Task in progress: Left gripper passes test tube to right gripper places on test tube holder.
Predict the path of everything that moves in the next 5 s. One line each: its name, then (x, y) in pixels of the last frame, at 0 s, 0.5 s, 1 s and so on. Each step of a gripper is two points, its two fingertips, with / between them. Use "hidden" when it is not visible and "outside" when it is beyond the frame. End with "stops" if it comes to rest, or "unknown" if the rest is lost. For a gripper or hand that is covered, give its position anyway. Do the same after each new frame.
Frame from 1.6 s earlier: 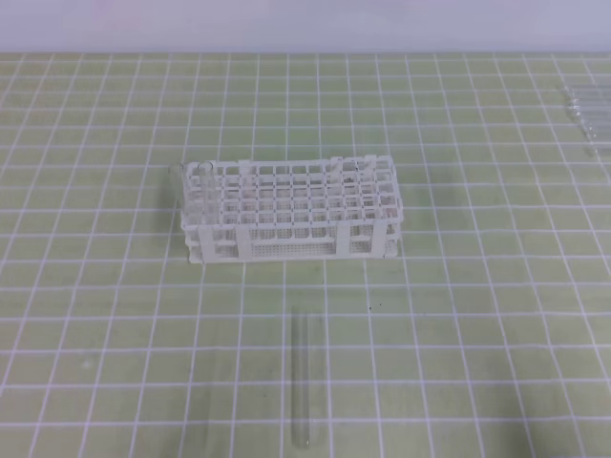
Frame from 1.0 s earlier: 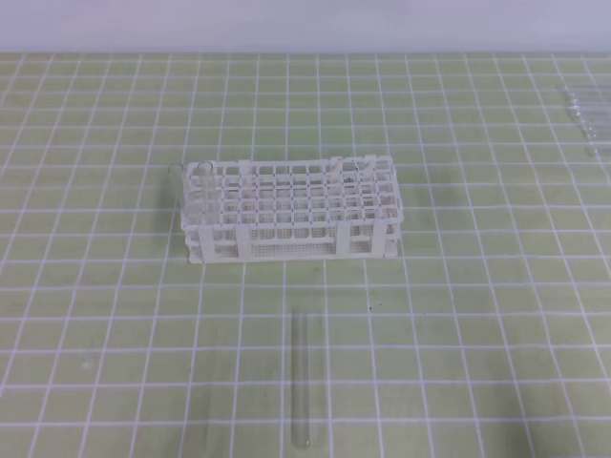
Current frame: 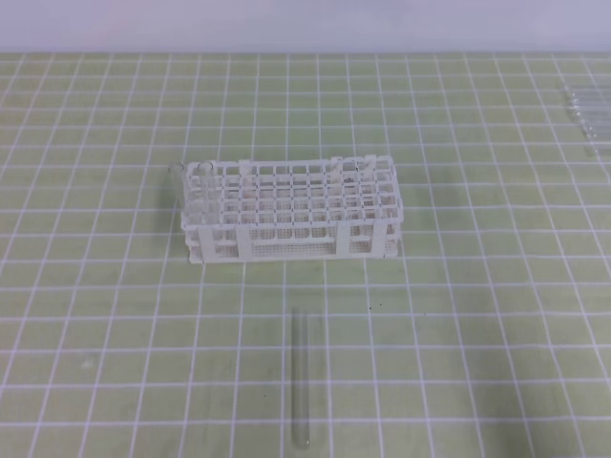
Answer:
clear glass test tube: (301, 379) (301, 379) (301, 379) (301, 379) (301, 379) (301, 379) (301, 379) (301, 379) (300, 378) (298, 376) (292, 357)
left gripper: outside outside outside (76, 355)/(50, 329) (246, 364)/(204, 348) (324, 381)/(277, 371) (337, 392)/(286, 386) (327, 406)/(282, 399) (316, 409)/(281, 402) (302, 409)/(282, 403) (296, 396)/(275, 387)

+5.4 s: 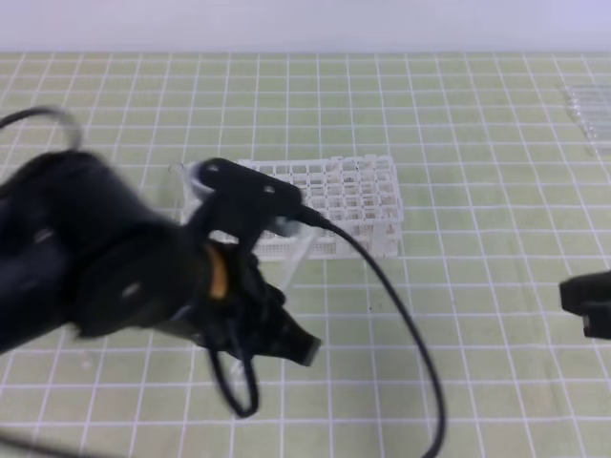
clear glass test tube: (273, 303) (254, 257) (252, 218) (253, 180) (252, 162) (251, 163) (252, 173) (259, 176) (263, 176) (264, 171) (277, 158)
left gripper: (270, 342)/(248, 334) (265, 284)/(243, 274) (269, 244)/(247, 232) (275, 207)/(253, 194) (275, 192)/(252, 179) (276, 195)/(252, 182) (278, 208)/(252, 195) (283, 212)/(258, 199) (284, 214)/(258, 200) (287, 211)/(257, 196) (297, 219)/(241, 192)
right gripper: outside (459, 153)/(472, 133) (387, 144)/(419, 119) (296, 134)/(353, 103) (229, 124)/(297, 92) (214, 111)/(283, 90) (213, 107)/(276, 91) (208, 114)/(265, 98) (221, 110)/(251, 97) (221, 104)/(251, 93) (230, 92)/(262, 79)

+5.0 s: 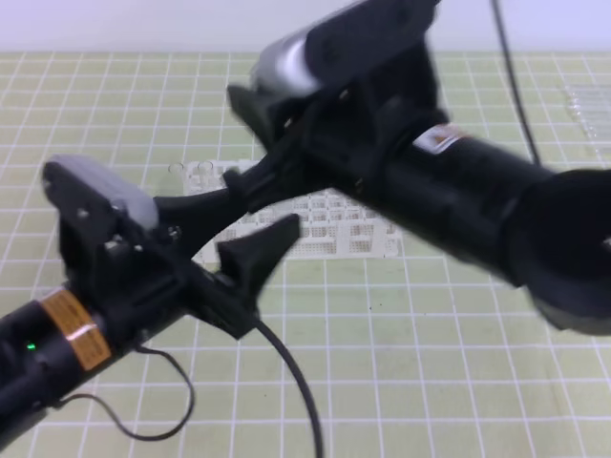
clear glass test tube: (277, 158) (298, 141) (298, 141) (305, 143) (333, 142) (338, 149) (334, 154) (334, 155) (321, 107) (266, 111) (237, 139)
left gripper: (297, 219)/(241, 192) (103, 216)/(91, 198) (19, 333)/(2, 318) (71, 401)/(54, 386) (56, 406)/(41, 392) (48, 407)/(33, 393) stops
right gripper: (230, 92)/(262, 79) (254, 67)/(284, 53) (254, 66)/(284, 52) (263, 69)/(290, 55) (295, 71)/(323, 59) (300, 82)/(329, 70) (296, 87)/(325, 75) (295, 88)/(324, 76) (291, 37)/(318, 27) (240, 40)/(265, 30) (213, 77)/(236, 66)

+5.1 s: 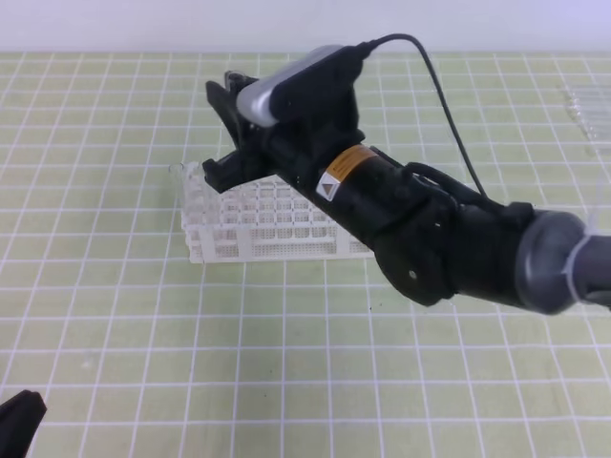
clear glass test tube: (232, 146) (219, 150) (221, 171) (221, 173) (224, 176) (226, 175) (225, 177) (223, 182) (222, 187) (222, 187) (227, 208)
right gripper: (209, 86)/(231, 75) (190, 91)/(210, 81) (191, 115)/(211, 106) (191, 118)/(211, 109) (197, 121)/(216, 111) (202, 118)/(220, 109) (200, 123)/(218, 114) (197, 130)/(215, 120) (195, 135)/(213, 126) (194, 135)/(214, 125) (210, 121)/(237, 104)

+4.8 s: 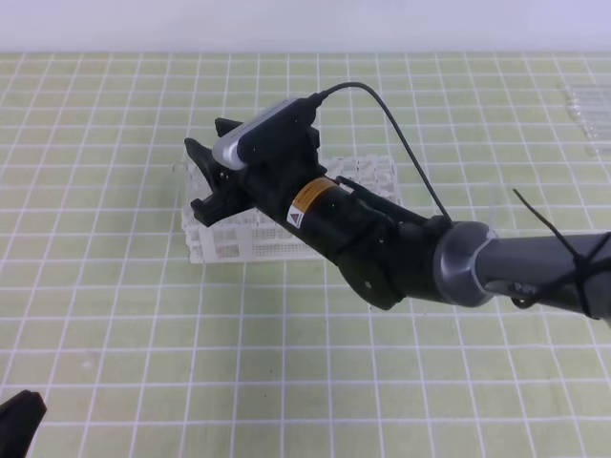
right gripper: (187, 141)/(219, 121) (236, 98)/(257, 85) (311, 107)/(324, 97) (406, 198)/(416, 186) outside outside outside outside outside outside outside

